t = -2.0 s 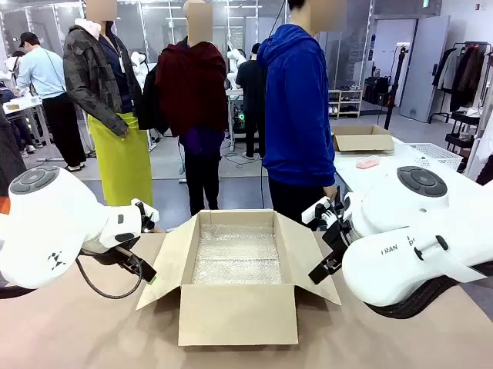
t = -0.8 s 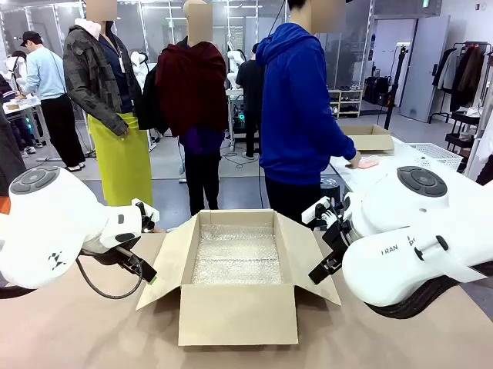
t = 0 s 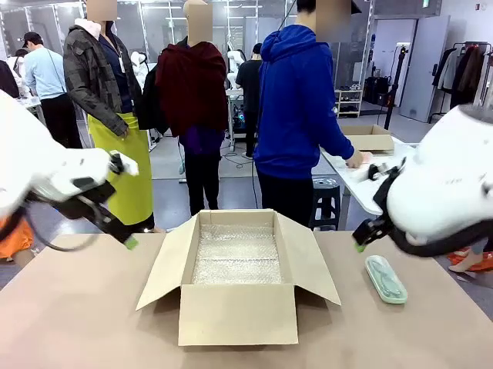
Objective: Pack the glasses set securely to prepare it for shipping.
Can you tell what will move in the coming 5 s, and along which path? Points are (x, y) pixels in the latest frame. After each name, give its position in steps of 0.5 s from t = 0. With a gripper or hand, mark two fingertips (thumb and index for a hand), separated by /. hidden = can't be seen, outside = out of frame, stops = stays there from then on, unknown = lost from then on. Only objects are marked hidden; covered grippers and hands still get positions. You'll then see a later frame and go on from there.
green glasses case: (386, 279) (386, 279) (386, 279) (386, 279) (386, 279) (387, 280) (386, 269) (384, 255) (347, 228) (277, 208) (242, 215)
pink glasses case: (362, 158) (350, 140) (350, 141) hidden (352, 144) (352, 139) (347, 137) (341, 137) hidden hidden hidden
hand on the left: (360, 163)/(365, 159) (352, 138)/(354, 142) (375, 143)/(376, 147) (419, 153)/(427, 153) (431, 155)/(442, 153) (386, 135)/(396, 136) (373, 129)/(377, 133) (366, 128)/(365, 133) outside (369, 127)/(371, 135) outside
robot's left gripper: (138, 247)/(116, 230) (86, 223)/(76, 205) (93, 231)/(83, 212) stops
robot's right gripper: (387, 239)/(356, 250) (417, 238)/(384, 239) (416, 236)/(382, 238) (403, 267)/(371, 267) (403, 276)/(372, 275) (405, 281)/(377, 280) (395, 282)/(381, 282) (394, 263)/(374, 264) (369, 224)/(360, 234) (274, 205)/(273, 218) (247, 209)/(245, 222)

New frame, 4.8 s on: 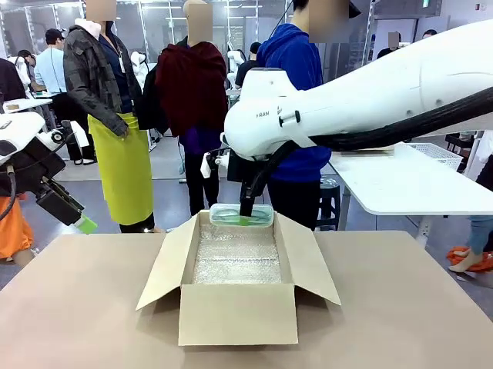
green glasses case: (241, 215) (244, 214) (245, 221) (241, 237) (239, 242) (237, 247) stops
robot's right gripper: (245, 210)/(243, 223) (249, 206)/(247, 219) (250, 217)/(248, 229) (244, 233)/(242, 245) (241, 236)/(238, 253) (238, 231)/(234, 248) (240, 233)/(236, 250) (240, 233)/(236, 250) (246, 214)/(239, 230) (300, 203)/(283, 216) (359, 217)/(333, 225)

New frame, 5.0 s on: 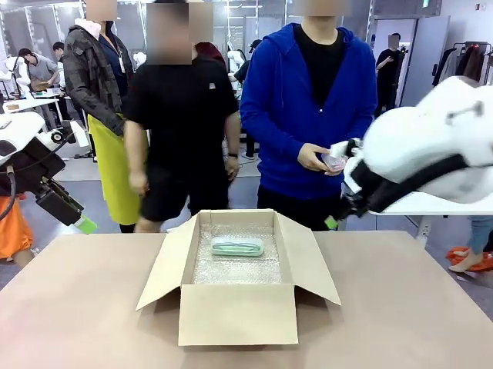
pink glasses case: (334, 161) (330, 161) (326, 161) stops
hand on the left: (330, 151)/(330, 170) (328, 151)/(324, 169) stops
hand on the right: (341, 159)/(329, 174) (337, 158)/(326, 174) (334, 158)/(321, 175) stops
robot's right gripper: (359, 217)/(333, 225) (412, 209)/(378, 214) stops

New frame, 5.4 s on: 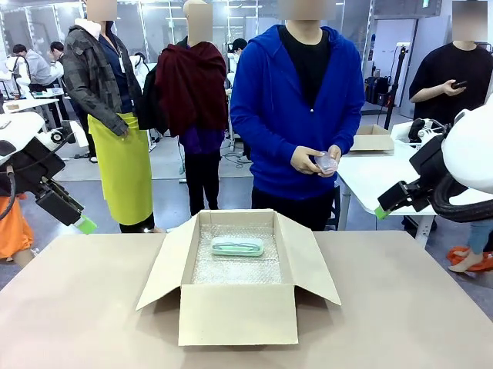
pink glasses case: (326, 162) (326, 162) (326, 162) (327, 162) (330, 161) (335, 161) (338, 161) (339, 161) (340, 162) (343, 165) (349, 177)
hand on the left: (324, 154)/(321, 171) (324, 154)/(321, 171) (324, 154)/(321, 171) (325, 153)/(322, 170) (328, 152)/(324, 169) (333, 152)/(329, 169) (337, 153)/(332, 169) (338, 153)/(332, 169) (339, 153)/(333, 169) (342, 156)/(336, 172) (347, 168)/(342, 184)
hand on the right: (333, 158)/(320, 175) (333, 158)/(320, 175) (333, 158)/(320, 175) (334, 157)/(322, 174) (337, 157)/(327, 173) (343, 157)/(332, 173) (346, 157)/(335, 173) (347, 158)/(336, 174) (348, 158)/(337, 174) (350, 159)/(339, 174) (354, 159)/(345, 172)

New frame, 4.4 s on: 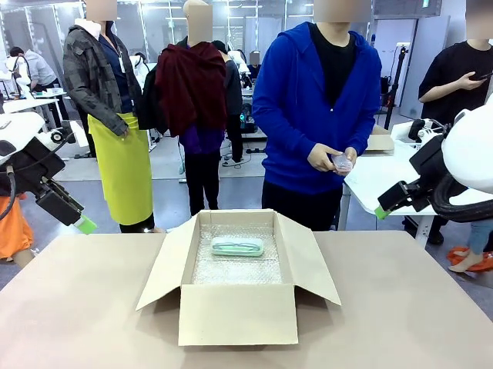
pink glasses case: (341, 162) (348, 174) (354, 187) (361, 234) (375, 262) (378, 268) (378, 268) (378, 268) (379, 268) (380, 268) (384, 268)
hand on the left: (340, 154)/(334, 169) (346, 166)/(341, 181) (351, 178)/(348, 194) (355, 218)/(350, 238) (366, 244)/(359, 263) (336, 217)/(331, 227) (335, 194)/(335, 199) (360, 182)/(367, 185) (361, 181)/(367, 184) (362, 179)/(366, 183) (381, 174)/(381, 180)
hand on the right: (349, 159)/(337, 174) (353, 159)/(344, 173) (357, 159)/(350, 172) (352, 158)/(346, 170) (345, 155)/(341, 164) (345, 145)/(341, 154) (346, 140)/(342, 149) (347, 140)/(342, 148) (344, 140)/(341, 147) (342, 139)/(340, 146) (352, 136)/(353, 143)
robot's right gripper: (413, 209)/(380, 214) (413, 209)/(380, 214) (413, 209)/(380, 214) (413, 209)/(380, 214) (413, 209)/(380, 214) (418, 209)/(383, 211) (418, 232)/(382, 223) (402, 251)/(368, 241) (396, 270)/(363, 260) (397, 277)/(366, 269) (392, 276)/(375, 273)

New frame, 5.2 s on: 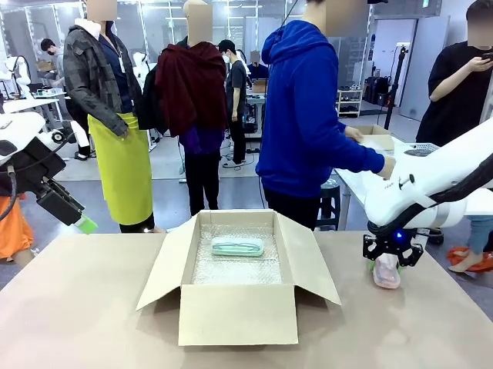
pink glasses case: (386, 268) (364, 244) (342, 220) (303, 213) (254, 216) (242, 227) (238, 240) (235, 253) (232, 270) (231, 274) (232, 276)
hand on the left: (393, 171)/(391, 178) (399, 177)/(399, 184) (406, 183)/(407, 190) (398, 183)/(402, 187) (382, 177)/(387, 179) outside outside outside outside outside (378, 87)/(382, 90)
hand on the right: (360, 135)/(361, 141) outside outside outside outside outside outside outside (344, 121)/(346, 126) outside outside
robot's right gripper: (396, 273)/(373, 268) (402, 241)/(379, 241) (371, 215)/(360, 225) (282, 209)/(277, 224) (252, 213)/(244, 228) (252, 213)/(245, 228) (246, 219)/(240, 235) (240, 250)/(235, 265) (239, 261)/(233, 279) (236, 255)/(229, 277) (237, 255)/(230, 277)

